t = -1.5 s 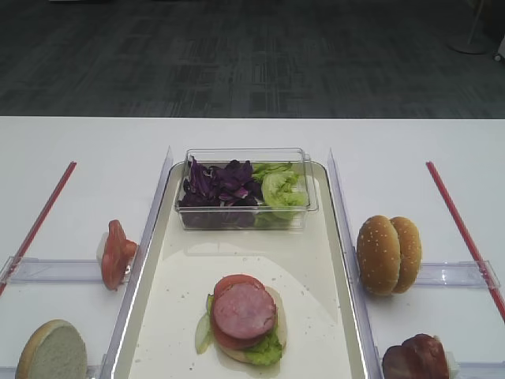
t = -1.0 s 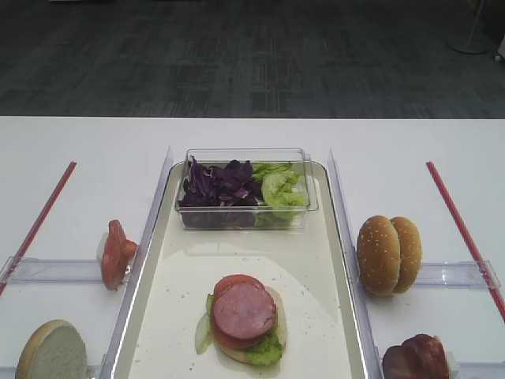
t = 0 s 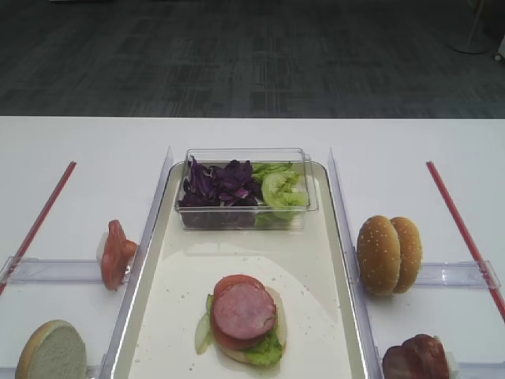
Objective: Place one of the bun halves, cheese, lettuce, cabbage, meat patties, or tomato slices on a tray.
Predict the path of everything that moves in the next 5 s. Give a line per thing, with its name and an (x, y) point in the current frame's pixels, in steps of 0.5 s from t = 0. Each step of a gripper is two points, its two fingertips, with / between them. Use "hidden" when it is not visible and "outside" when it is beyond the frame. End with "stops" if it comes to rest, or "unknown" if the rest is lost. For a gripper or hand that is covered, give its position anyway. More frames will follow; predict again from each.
robot's left gripper: outside outside outside outside outside outside outside outside/(24, 137) (16, 125)/(47, 125) (29, 133)/(58, 134) (34, 133)/(62, 134)

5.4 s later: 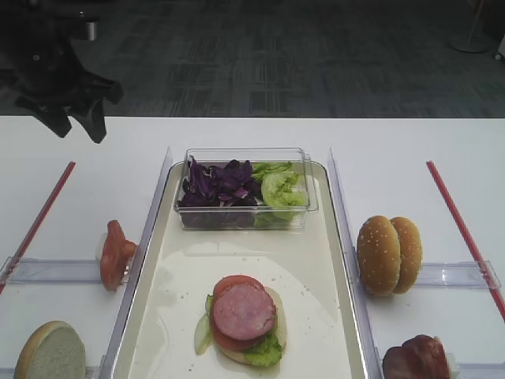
purple cabbage leaf: (223, 184) (223, 184) (223, 184) (223, 184) (223, 184) (223, 184) (223, 185) (229, 169) (229, 145) (224, 149) (220, 163)
robot's left gripper: (70, 133)/(97, 136) (137, 141)/(161, 147) (193, 151)/(215, 159) (209, 175)/(230, 182) (215, 180)/(236, 188) (218, 185)/(233, 191) (221, 188)/(228, 191) (231, 172)/(231, 172) (231, 149)/(231, 149) (222, 151)/(222, 151) (222, 168)/(222, 168)

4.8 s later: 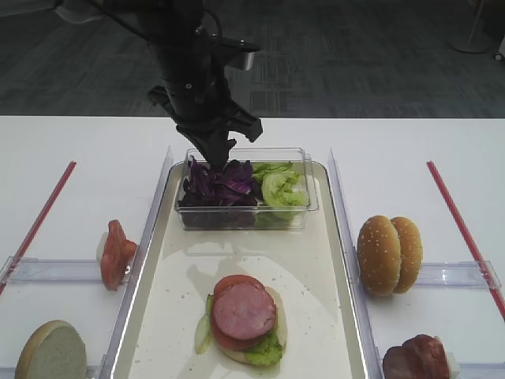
purple cabbage leaf: (221, 157) (219, 177) (225, 210) (231, 242) (237, 275) (238, 289) (239, 303) (239, 306) (240, 306) (242, 302) (244, 300)
robot's left gripper: (220, 161)/(220, 161) (215, 180)/(215, 180) (191, 214)/(191, 214) (209, 265)/(209, 265) (238, 274)/(238, 274) (229, 294)/(229, 294) (238, 305)/(238, 305) (238, 309)/(238, 309) (231, 305)/(238, 318) (223, 296)/(245, 332) (233, 261)/(259, 293)

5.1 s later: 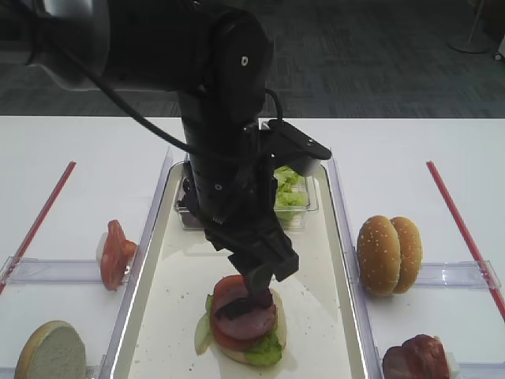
robot's left gripper: (230, 254)/(257, 286) (186, 226)/(215, 248) (142, 204)/(173, 217) (94, 189)/(128, 196) (32, 180)/(69, 183) (3, 178)/(40, 180) outside/(27, 155) outside outside outside outside

